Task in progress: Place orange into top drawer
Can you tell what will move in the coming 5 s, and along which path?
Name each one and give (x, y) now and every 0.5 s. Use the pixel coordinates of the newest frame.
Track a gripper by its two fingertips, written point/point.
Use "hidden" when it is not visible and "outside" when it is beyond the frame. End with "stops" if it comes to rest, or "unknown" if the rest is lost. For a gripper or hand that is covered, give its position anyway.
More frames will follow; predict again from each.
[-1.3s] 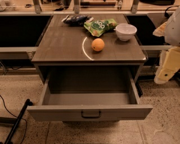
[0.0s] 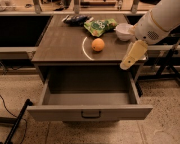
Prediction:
orange: (98, 45) (98, 45) (98, 45) (98, 45) (98, 45) (98, 45) (95, 46) (93, 47) (92, 50) (90, 52) (89, 55)
robot gripper with yellow fingers: (123, 67)/(128, 31) (116, 66)/(123, 33) (106, 62)/(116, 34) (96, 59)/(110, 35) (90, 56)/(104, 35) (85, 54)/(100, 36) (84, 53)/(95, 40) (85, 52)/(91, 43) (85, 55)/(90, 46) (84, 58)/(89, 48) (83, 61)/(88, 50)

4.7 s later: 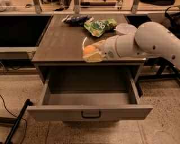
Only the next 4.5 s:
orange: (90, 52) (88, 56) (91, 66) (92, 75) (88, 79) (85, 84) (82, 86) (81, 87) (80, 92) (81, 92)
robot gripper with yellow fingers: (84, 58)/(89, 47) (82, 63)/(88, 51) (85, 72)/(90, 60) (86, 81)/(91, 69) (82, 85)/(88, 74) (79, 90)/(84, 79) (76, 91)/(82, 82) (74, 92)/(83, 81) (72, 96)/(86, 79) (71, 98)/(88, 78)

